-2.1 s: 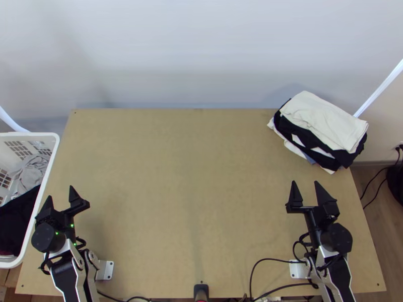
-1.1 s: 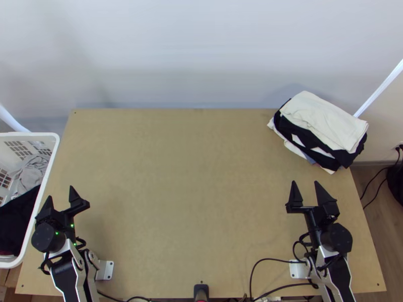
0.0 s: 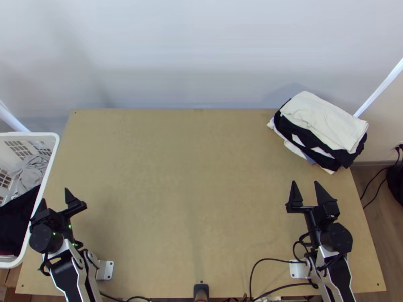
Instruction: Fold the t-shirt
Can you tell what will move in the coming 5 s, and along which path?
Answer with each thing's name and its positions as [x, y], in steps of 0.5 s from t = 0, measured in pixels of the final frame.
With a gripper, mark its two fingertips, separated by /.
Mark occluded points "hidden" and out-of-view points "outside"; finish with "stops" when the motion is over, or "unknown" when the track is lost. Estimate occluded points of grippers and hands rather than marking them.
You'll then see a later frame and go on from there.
black t-shirt: [13, 220] [13, 220] [13, 220] [13, 220] [13, 220] [13, 220] [16, 194] [22, 152] [74, 141] [130, 172] [155, 183]
robot's left gripper: [58, 192]/[58, 192] [45, 189]/[45, 189] outside [10, 178]/[10, 178] [26, 189]/[26, 189] [33, 194]/[33, 194] outside outside [44, 79]/[44, 79] [163, 148]/[163, 148] [214, 194]/[214, 194]

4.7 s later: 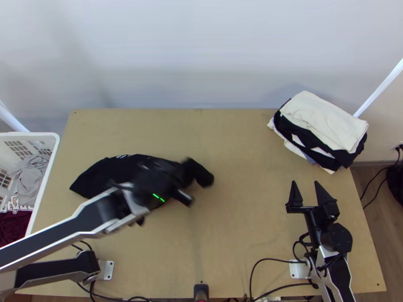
black t-shirt: [137, 178] [168, 186] [194, 196] [199, 200] stops
robot's left gripper: [190, 170]/[190, 170] [229, 194]/[229, 194] [274, 205]/[274, 205] [235, 161]/[235, 161] [145, 128]/[145, 128] [120, 161]/[120, 161] [97, 179]/[97, 179] [99, 175]/[99, 175] [102, 168]/[102, 168] [100, 166]/[100, 166] [76, 167]/[76, 167]
robot's right gripper: [305, 180]/[305, 180] [305, 180]/[305, 180] [305, 180]/[305, 180] [305, 180]/[305, 180] [305, 180]/[305, 180] [301, 180]/[301, 180] [295, 181]/[295, 181] [291, 180]/[291, 180] [277, 143]/[277, 143] [201, 119]/[201, 119] [152, 151]/[152, 151]

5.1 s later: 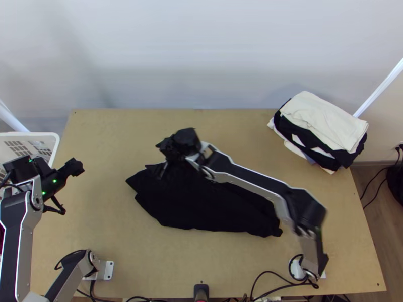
black t-shirt: [199, 200] [199, 200] [200, 200] [207, 199] [214, 197] [218, 196] [219, 195] [220, 195] [211, 179] [178, 146] [186, 137]
robot's left gripper: [74, 167]/[74, 167] [74, 167]/[74, 167] [74, 167]/[74, 167] [80, 168]/[80, 168] [134, 174]/[134, 174] [163, 185]/[163, 185] [179, 182]/[179, 182] [183, 187]/[183, 187] [166, 150]/[166, 150] [138, 114]/[138, 114] [133, 106]/[133, 106]
robot's right gripper: [149, 153]/[149, 153] [142, 169]/[142, 169] [140, 176]/[140, 176] [147, 156]/[147, 156] [173, 130]/[173, 130] [187, 124]/[187, 124] [194, 124]/[194, 124] [196, 122]/[196, 122] [211, 106]/[211, 106] [233, 82]/[233, 82] [252, 81]/[252, 81]

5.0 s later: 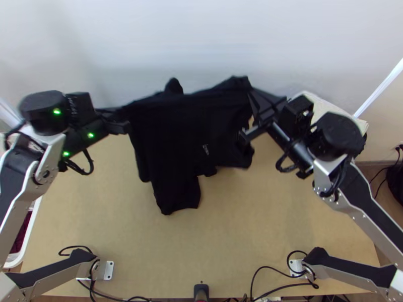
black t-shirt: [186, 137] [201, 164] [213, 165] [215, 167] [215, 169] [215, 169] [215, 169] [216, 169] [216, 169] [214, 167] [212, 165]
robot's left gripper: [133, 106]/[133, 106] [175, 150]/[175, 150] [204, 153]/[224, 160] [216, 159]/[216, 159] [174, 127]/[174, 127] [143, 177]/[143, 177] [148, 181]/[148, 181] [159, 182]/[159, 182] [163, 173]/[163, 173] [148, 156]/[148, 156] [143, 167]/[143, 167]
robot's right gripper: [252, 81]/[252, 81] [258, 115]/[258, 115] [281, 115]/[281, 115] [289, 128]/[289, 128] [289, 128]/[289, 128] [283, 130]/[283, 130] stops

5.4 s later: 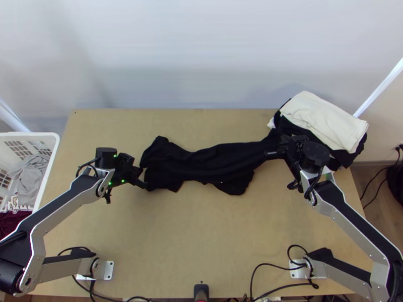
black t-shirt: [210, 164] [210, 164] [210, 164] [205, 147] [200, 131] [193, 117] [183, 105] [187, 131] [196, 183] [197, 211] [194, 200]
robot's left gripper: [144, 169]/[144, 169] [143, 168]/[143, 168] [144, 159]/[144, 159] [118, 115]/[118, 115] [97, 84]/[97, 84] [48, 36]/[48, 36] [9, 13]/[9, 13] outside outside [42, 165]/[42, 165] [94, 141]/[94, 141]
robot's right gripper: [280, 131]/[280, 131] [280, 131]/[280, 131] [281, 131]/[281, 131] [285, 122]/[285, 122] [298, 87]/[298, 87] [319, 42]/[319, 42] [341, 29]/[341, 29] [347, 89]/[347, 89] outside [319, 169]/[319, 169] [279, 133]/[279, 133]

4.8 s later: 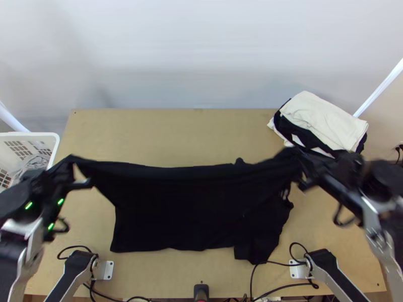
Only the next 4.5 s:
black t-shirt: [195, 205] [193, 193] [191, 173] stops
robot's left gripper: [76, 152]/[76, 152] [107, 132]/[107, 132] [112, 115]/[112, 115] [109, 106]/[109, 106] [95, 111]/[95, 111] [107, 189]/[107, 189] [108, 217]/[108, 217] [110, 219]/[110, 219] [112, 217]/[112, 217] [102, 213]/[122, 221]
robot's right gripper: [294, 148]/[294, 148] [266, 125]/[266, 125] [259, 113]/[259, 113] [262, 105]/[262, 105] [284, 113]/[284, 113] [288, 145]/[288, 145] [287, 149]/[287, 149] [287, 150]/[287, 150] [285, 159]/[285, 159] [275, 192]/[275, 192]

